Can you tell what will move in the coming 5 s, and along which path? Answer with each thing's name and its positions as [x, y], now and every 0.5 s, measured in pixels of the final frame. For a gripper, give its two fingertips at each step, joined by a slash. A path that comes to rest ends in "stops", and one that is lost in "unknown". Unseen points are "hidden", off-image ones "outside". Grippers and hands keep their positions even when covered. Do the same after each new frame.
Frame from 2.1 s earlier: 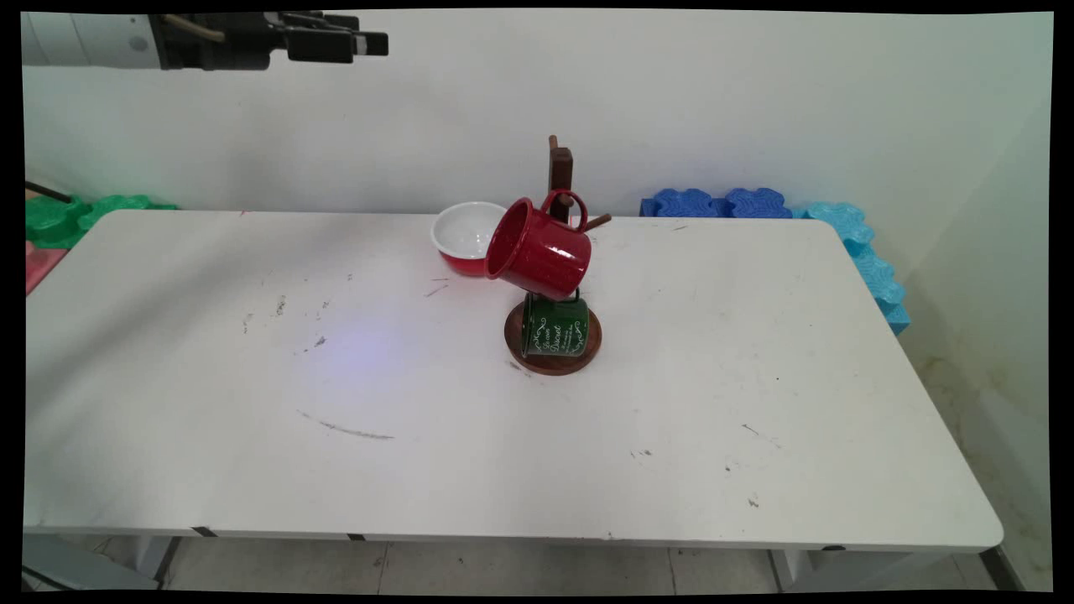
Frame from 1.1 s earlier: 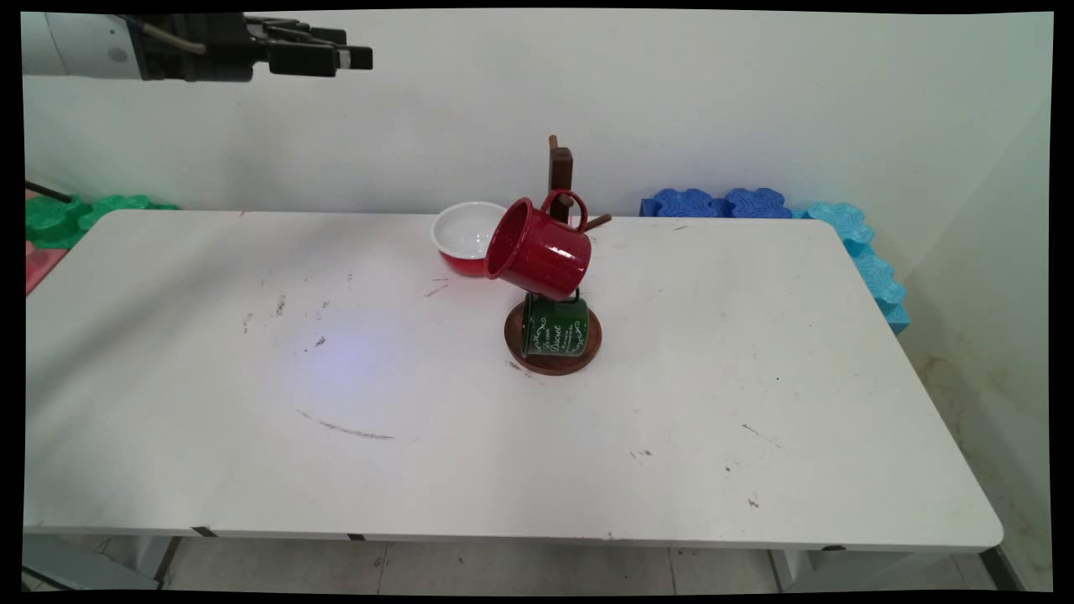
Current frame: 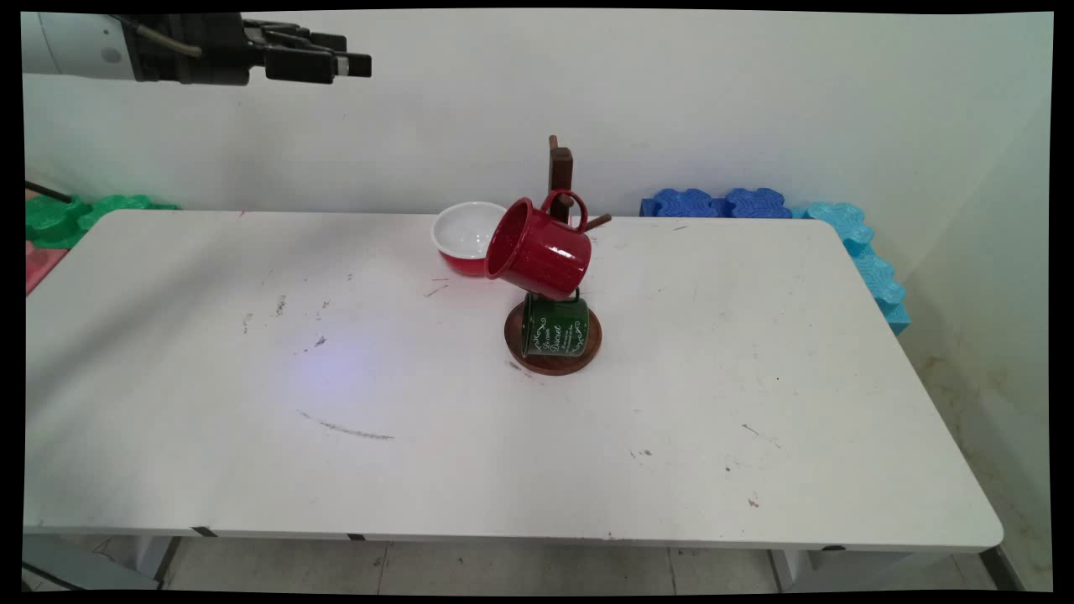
black robot gripper: [369, 65]/[346, 44] [377, 68]/[352, 46] [396, 82]/[372, 60] [423, 111]/[400, 86] [458, 157]/[434, 130] [493, 198]/[464, 170] [517, 224]/[486, 199] [532, 236]/[501, 213] [547, 243]/[514, 222] [559, 252]/[526, 230] [563, 254]/[539, 237]

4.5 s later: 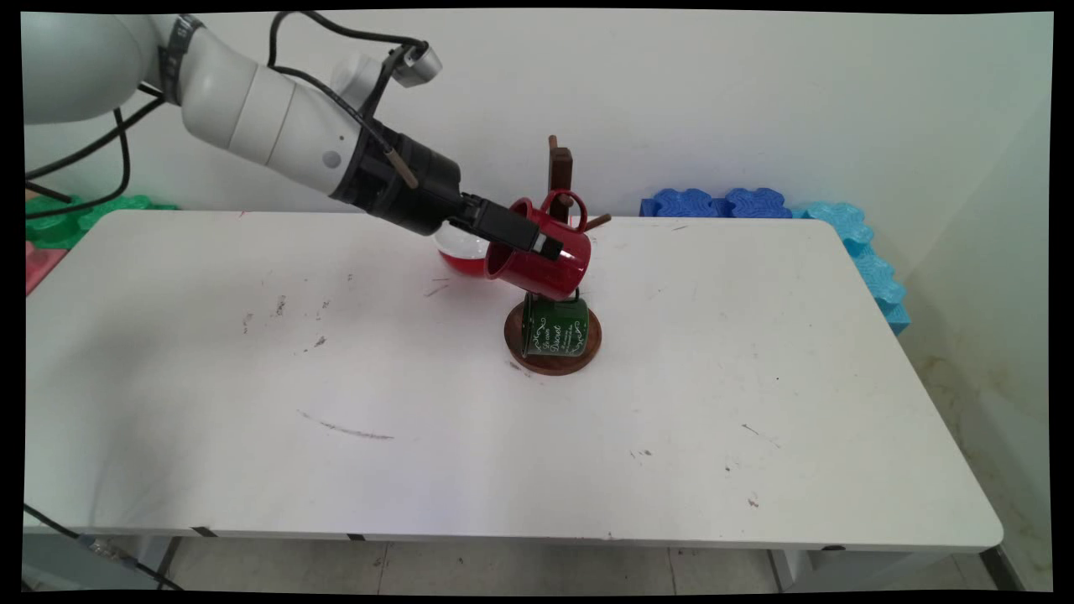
red mug: [540, 247] [541, 246] [544, 242] [546, 239] [550, 241] [557, 239] [561, 233] [560, 242] [549, 255] [509, 257] [469, 260]
black robot gripper: [559, 252]/[525, 230] [564, 255]/[538, 237] [561, 250]/[552, 243] [564, 249]/[556, 242] [568, 250]/[560, 243] [574, 249]/[566, 242] [577, 245]/[569, 238] [578, 256]/[570, 249] [564, 270]/[557, 263] [517, 276]/[512, 269] [469, 283]/[466, 274]

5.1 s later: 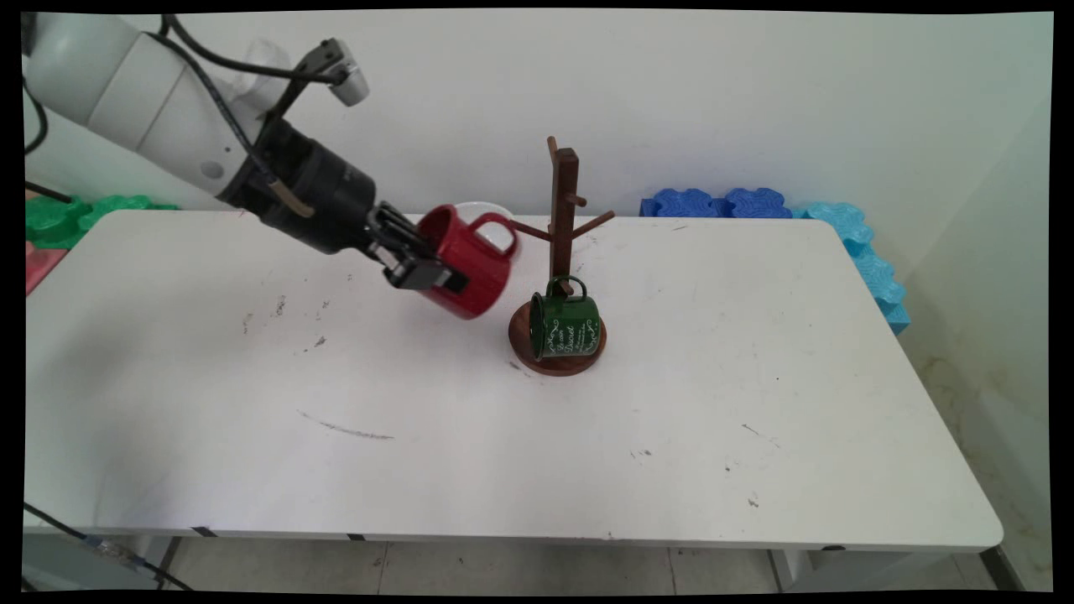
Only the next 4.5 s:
red mug: [463, 260] [419, 260] [395, 261] [389, 266] [397, 272] [406, 278] [412, 285] [415, 291] [418, 294] [423, 297]
black robot gripper: [463, 284]/[460, 275] [417, 286]/[415, 277] [393, 288]/[392, 279] [386, 291]/[386, 283] [395, 296]/[395, 289] [404, 303]/[404, 295] [410, 310]/[410, 302] [413, 314]/[413, 306] [414, 319]/[417, 306] [411, 325]/[423, 297]

